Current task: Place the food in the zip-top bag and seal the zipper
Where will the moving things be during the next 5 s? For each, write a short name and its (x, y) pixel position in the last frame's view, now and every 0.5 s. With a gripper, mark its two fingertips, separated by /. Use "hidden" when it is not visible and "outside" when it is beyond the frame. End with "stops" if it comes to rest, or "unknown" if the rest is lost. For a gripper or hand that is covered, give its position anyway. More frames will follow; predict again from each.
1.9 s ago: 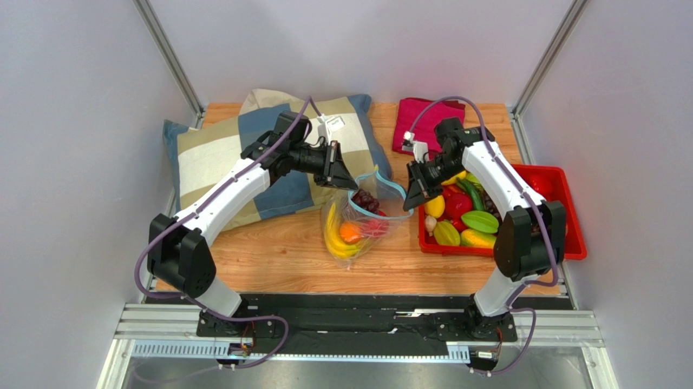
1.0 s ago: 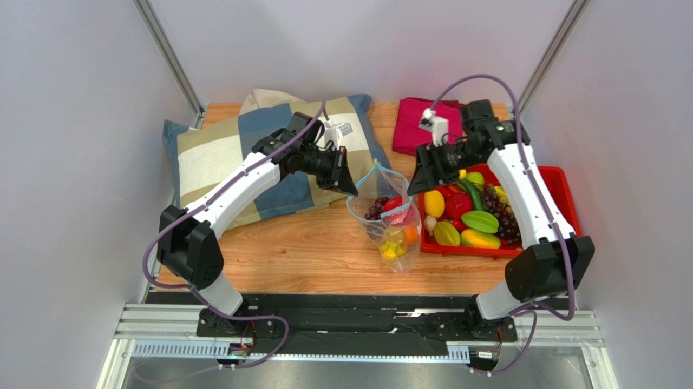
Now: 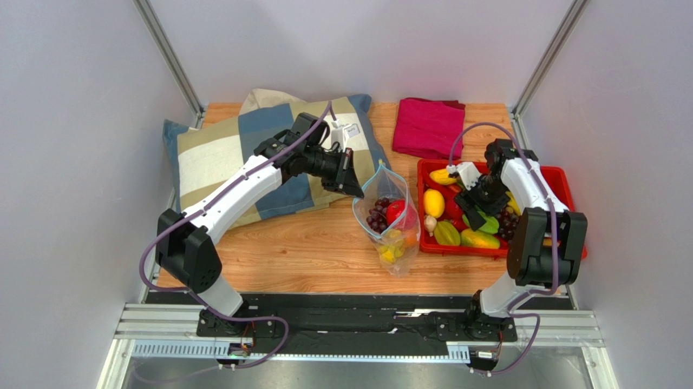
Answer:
green starfruit: (481, 223) (484, 213) (463, 172) (385, 181) (379, 220) (378, 221) (376, 221) (371, 217) (374, 218) (376, 219) (379, 221)
red chili pepper: (442, 190) (442, 190) (442, 189) (442, 189) (442, 189) (442, 189) (442, 189) (442, 189) (447, 175) (433, 166) (398, 190)
robot's right gripper: (474, 229)/(489, 215) (479, 218)/(487, 211) (458, 152)/(468, 147) (382, 178)/(390, 176) (383, 194)/(407, 186) (438, 185)/(458, 182) (425, 169)/(438, 165) (421, 170)/(426, 169) (431, 157)/(432, 157) (432, 129)/(432, 129) (393, 149)/(393, 149)

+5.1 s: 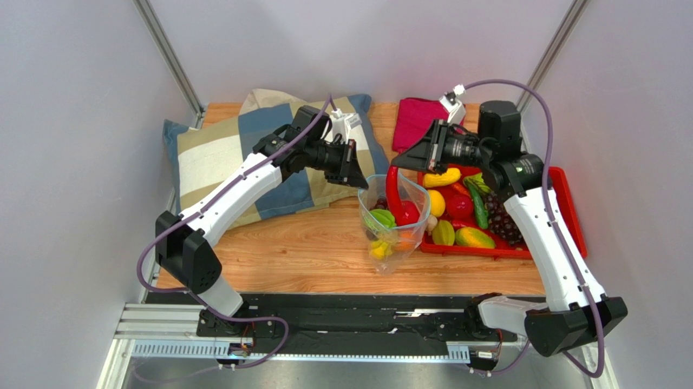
clear zip-top bag: (392, 220) (391, 219) (393, 220) (393, 222) (392, 223) (391, 228) (388, 232) (385, 232) (384, 231) (382, 226) (375, 213)
red chili pepper: (393, 193) (391, 216) (393, 225) (394, 230) (396, 231) (392, 238) (386, 244) (382, 243) (379, 241) (382, 237) (391, 220)
red apple: (405, 214) (403, 214) (403, 211) (401, 212) (397, 211) (395, 220) (396, 228) (396, 229) (394, 228) (389, 221) (371, 200)
purple grape bunch: (382, 212) (382, 212) (382, 211) (380, 212) (376, 214) (374, 217) (377, 218) (377, 218) (376, 217) (371, 215) (352, 212)
yellow banana bunch: (380, 247) (378, 247) (381, 247) (378, 249) (379, 252) (371, 255) (364, 255) (362, 253) (360, 252) (362, 250) (365, 242)
orange fruit: (405, 241) (402, 240) (406, 237) (405, 238) (403, 237) (396, 244) hidden hidden hidden hidden (384, 214)
robot's left gripper: (368, 186)/(368, 186) (368, 187)/(368, 187) (368, 187)/(368, 187) (368, 191)/(368, 191) (368, 203)/(368, 203) (365, 202)/(365, 202) (365, 201)/(365, 201) (364, 199)/(364, 199) (362, 194)/(362, 194) (362, 197)/(362, 197) (354, 206)/(362, 222)
robot's right gripper: (393, 162)/(393, 162) (389, 197)/(389, 197) (386, 189)/(401, 190) (408, 205)/(425, 197) (410, 204)/(410, 204) (410, 194)/(428, 180) (411, 214)/(422, 205) (423, 202)/(438, 192) (412, 224)/(422, 213) (410, 207)/(410, 207) (390, 187)/(390, 187)

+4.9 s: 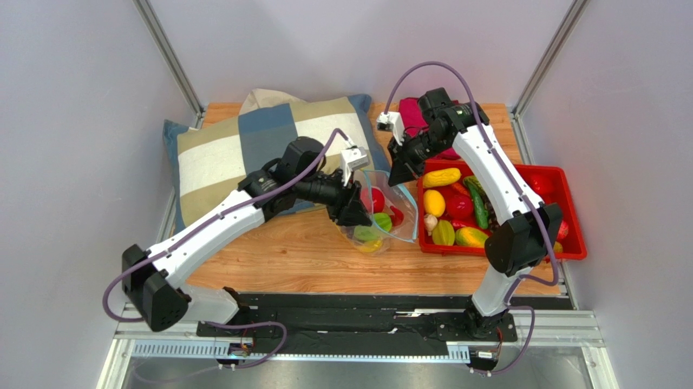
clear zip-top bag: (377, 214) (368, 211) (361, 210) stops
green starfruit: (374, 226) (359, 225) (350, 222) (351, 223) (360, 223) (372, 214) (366, 218) (369, 206) (370, 210) stops
red chili pepper: (394, 218) (379, 228) (368, 221) (369, 220) (381, 214) (378, 194) (376, 200) hidden (373, 191) stops
red apple: (371, 200) (367, 202) (359, 198) (357, 198) (357, 198) (350, 197) (343, 202) (346, 198) (349, 198) stops
purple grape bunch: (353, 212) (348, 211) (343, 210) (343, 210) (343, 214) (346, 221) (341, 223) (343, 219) stops
yellow banana bunch: (366, 242) (362, 243) (360, 240) (361, 240) (360, 235) (334, 232) (331, 234) (336, 233) stops
robot's left gripper: (367, 212)/(372, 222) (318, 173)/(328, 190) (330, 163)/(336, 186) (345, 163)/(344, 181) (346, 176)/(346, 176) (341, 180)/(341, 180) (342, 186)/(342, 186) (337, 187)/(337, 188) (333, 181)/(337, 195) (339, 182)/(340, 185) (344, 183)/(344, 183)
robot's right gripper: (391, 183)/(391, 183) (380, 190)/(380, 190) (370, 180)/(370, 180) (369, 178)/(369, 178) (366, 174)/(366, 174) (372, 173)/(372, 147) (348, 201)/(346, 167) (343, 183)/(343, 183) (349, 182)/(349, 182) stops

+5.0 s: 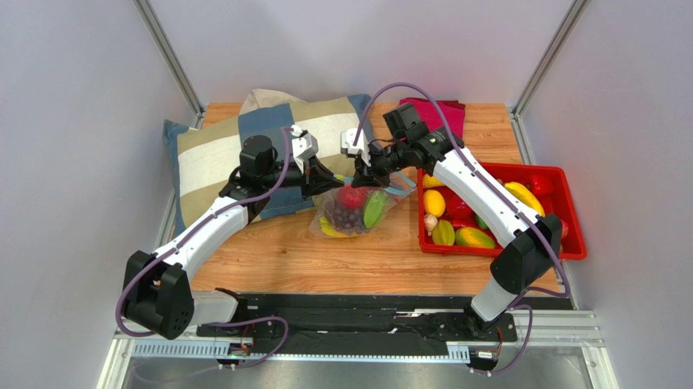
green starfruit: (374, 210) (372, 213) (372, 217) (372, 217) (371, 218) (371, 219) (370, 224) (372, 222) (372, 221) (373, 219) (369, 224)
robot's right gripper: (352, 185)/(352, 185) (349, 185)/(349, 167) (342, 179)/(341, 167) (342, 188)/(341, 180) (343, 187)/(343, 184) (341, 187)/(341, 184) (348, 188)/(348, 187) (351, 184)/(351, 184) (349, 184)/(349, 184) (349, 184)/(349, 183) (354, 186)/(354, 186)

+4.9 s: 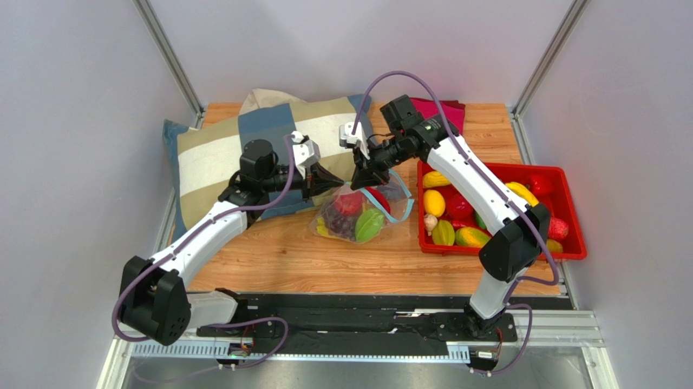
clear zip-top bag: (361, 210) (363, 209) (363, 209) (362, 212) (373, 212) (390, 215) (366, 212) (362, 214) stops
green starfruit: (369, 225) (371, 222) (372, 221) (371, 226) (376, 228) (382, 234) (356, 223) (353, 220) stops
red chili pepper: (378, 200) (378, 196) (380, 196) (381, 205) (391, 215) (407, 232) (379, 227) (371, 228) stops
red apple: (349, 203) (352, 200) (353, 201) (350, 206) (366, 208) (391, 209) (369, 204) (366, 205) stops
purple grape bunch: (341, 223) (343, 220) (344, 220) (343, 225) (354, 222) (369, 216) (351, 210) hidden hidden hidden hidden
yellow banana bunch: (326, 228) (328, 227) (328, 227) (327, 229) (350, 236) (385, 247) (357, 239) stops
robot's left gripper: (343, 183)/(343, 183) (339, 175)/(343, 191) (348, 190)/(348, 190) (348, 196)/(348, 196) (341, 181)/(343, 188) (316, 151)/(334, 175) (330, 170)/(350, 193) (339, 171)/(365, 191) (347, 177)/(367, 187) (341, 179)/(370, 190) (345, 177)/(375, 187)
robot's right gripper: (353, 186)/(353, 186) (353, 182)/(353, 181) (349, 185)/(349, 184) (357, 201)/(357, 178) (362, 191)/(362, 191) (375, 188)/(375, 188) (365, 180)/(365, 180) (359, 176)/(359, 177) stops

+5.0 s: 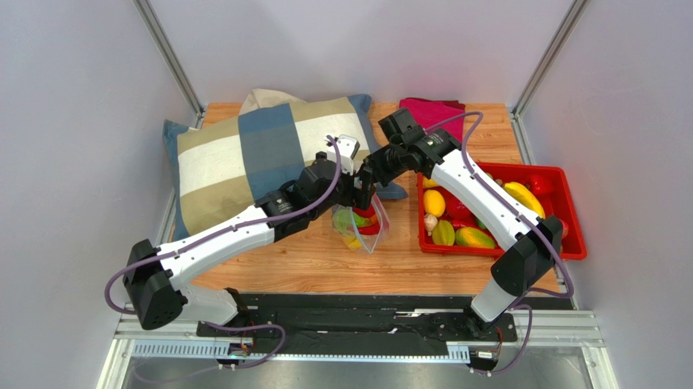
clear zip-top bag: (361, 214) (358, 218) (341, 230) (339, 250) (339, 250) (339, 248) (354, 241) stops
green starfruit: (352, 219) (347, 221) (326, 234) (325, 244) (327, 243) (327, 241) (337, 231) stops
red chili pepper: (368, 228) (363, 230) (335, 247) (323, 262) (322, 258) (321, 256) (327, 253) (324, 250) stops
red apple: (363, 209) (365, 206) (352, 223) (353, 246) (352, 247) (352, 245) stops
purple grape bunch: hidden hidden (362, 238) (370, 255) (371, 249) (372, 245) (379, 244) stops
yellow banana bunch: (352, 238) (349, 241) hidden hidden hidden hidden (395, 249) stops
orange fruit: (370, 219) hidden hidden (356, 276) (354, 269) (354, 267) (362, 266) stops
robot's left gripper: (345, 177)/(375, 187) (358, 189)/(358, 189) (349, 205)/(349, 205) (353, 226)/(353, 226) (355, 229)/(355, 229) (354, 227)/(354, 227) (352, 196)/(352, 213) (368, 196)/(368, 204) (370, 205)/(370, 205) (365, 206)/(365, 206) (359, 207)/(359, 207)
robot's right gripper: (357, 176)/(357, 176) (357, 180)/(358, 181) (372, 153)/(385, 170) (395, 211)/(399, 188) (377, 227)/(375, 207) (369, 223)/(369, 222) (368, 215)/(368, 215) stops

